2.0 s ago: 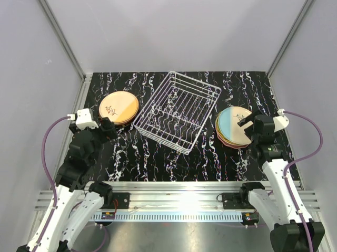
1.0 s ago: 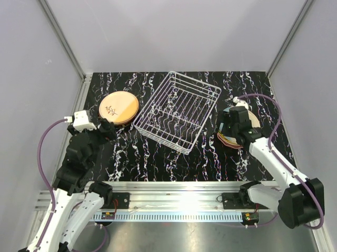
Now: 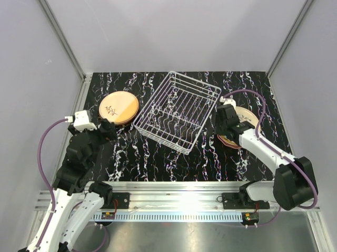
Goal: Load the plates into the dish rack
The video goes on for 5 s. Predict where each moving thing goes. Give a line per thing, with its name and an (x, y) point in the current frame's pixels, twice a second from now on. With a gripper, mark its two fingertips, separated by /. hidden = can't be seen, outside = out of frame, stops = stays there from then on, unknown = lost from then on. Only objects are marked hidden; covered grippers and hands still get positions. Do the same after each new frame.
cream and blue plate: (239, 126) (239, 126) (239, 126) (238, 126) (233, 124) (229, 125) stops
robot's right gripper: (218, 129)/(223, 129) (220, 128)/(221, 128) (219, 128)/(220, 128) (220, 126)/(220, 126) (216, 114)/(216, 114) (212, 113)/(212, 113) (208, 111)/(214, 111) (203, 129)/(220, 125) (208, 137)/(225, 131) (208, 139)/(224, 131) (212, 139)/(226, 131)

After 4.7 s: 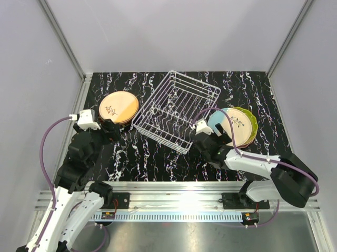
cream and blue plate: (230, 128) (230, 128) (230, 128) (231, 127) (232, 126) (233, 125) (233, 123) (232, 121) (231, 120) hidden (207, 105)
robot's left gripper: (99, 126)/(119, 123) (99, 126)/(119, 123) (99, 126)/(119, 123) (100, 126)/(119, 123) (100, 126)/(119, 123) (100, 126)/(120, 123) (100, 126)/(120, 123) (100, 126)/(120, 123) (100, 126)/(120, 123) (100, 125)/(120, 123) (115, 118)/(134, 117)
robot's right gripper: (211, 140)/(226, 132) (212, 137)/(226, 130) (213, 139)/(226, 132) (216, 137)/(224, 133) (218, 133)/(222, 131) (220, 130)/(224, 129) (222, 126)/(225, 125) (226, 121)/(229, 120) (227, 112)/(230, 112) (225, 107)/(228, 107) (204, 91)/(207, 91)

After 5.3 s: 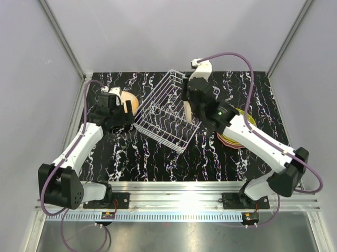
cream and blue plate: (187, 101) (165, 98) (153, 95) (147, 96) (144, 97) (142, 98) (142, 98) (142, 99) stops
robot's left gripper: (119, 120)/(134, 119) (129, 120)/(138, 119) (131, 122)/(136, 121) (127, 122)/(134, 121) (120, 119)/(129, 117) stops
robot's right gripper: (184, 83)/(186, 83) (163, 80)/(165, 81) (152, 78)/(153, 79) (149, 80)/(151, 81) (149, 80)/(150, 80) (149, 83)/(150, 84) (148, 81)/(150, 82) (149, 85)/(151, 86) (150, 89)/(152, 90) (150, 89)/(151, 90) (147, 82)/(151, 85)

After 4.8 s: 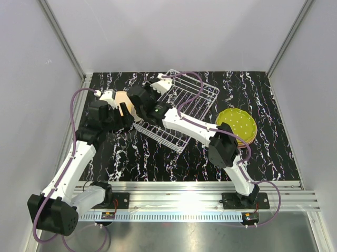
robot's left gripper: (121, 120)/(134, 118) (121, 120)/(134, 118) (120, 120)/(135, 118) (116, 120)/(133, 118) (106, 117)/(122, 114) (103, 117)/(122, 114) (103, 117)/(122, 114) (103, 118)/(122, 114) stops
robot's right gripper: (148, 85)/(151, 87) (145, 79)/(150, 82) (164, 86)/(173, 90) (222, 113)/(229, 117) (220, 127)/(230, 131) (217, 128)/(226, 131) (217, 125)/(224, 126) (218, 124)/(220, 124) (219, 123)/(219, 123) (223, 118)/(223, 118) (227, 115)/(227, 115)

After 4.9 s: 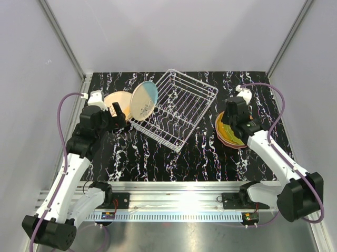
green dotted plate: (235, 124) (234, 122) (232, 120) (230, 117) (227, 114) (220, 110) (205, 103) (190, 95) (167, 92) (153, 90) (147, 93)
robot's left gripper: (106, 118)/(124, 115) (106, 118)/(125, 115) (107, 118)/(126, 115) (108, 118)/(126, 115) (108, 118)/(126, 115) (108, 118)/(126, 115) (108, 119)/(127, 115) (109, 119)/(128, 116) (111, 119)/(129, 116) stops
robot's right gripper: (227, 115)/(227, 115) (229, 112)/(229, 112) (229, 107)/(229, 107) (229, 104)/(229, 104) (228, 101)/(228, 101) (226, 98)/(226, 98) (221, 85)/(221, 85) (197, 77)/(197, 77) (163, 79)/(163, 79) (148, 79)/(148, 79) (145, 79)/(145, 79)

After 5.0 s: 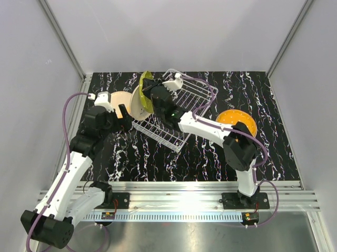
green dotted plate: (147, 92) (147, 95) (147, 95) (147, 100) (151, 105) (154, 106) (154, 107) (155, 107) (155, 107) (155, 108) (152, 110)
robot's left gripper: (113, 120)/(131, 117) (113, 120)/(131, 117) (114, 120)/(132, 118) (113, 120)/(132, 118) (119, 116)/(137, 116) (121, 115)/(139, 116) (134, 106)/(151, 109) (136, 104)/(152, 108) (145, 105)/(149, 106) (146, 105)/(150, 106) (142, 106)/(145, 107)
robot's right gripper: (146, 79)/(146, 79) (147, 83)/(147, 83) (144, 85)/(144, 85) (147, 88)/(147, 88) (151, 88)/(151, 88) (170, 89)/(170, 89) (186, 100)/(190, 101) (205, 122)/(210, 122) (213, 128)/(219, 128) (215, 129)/(223, 129) (216, 130)/(223, 130)

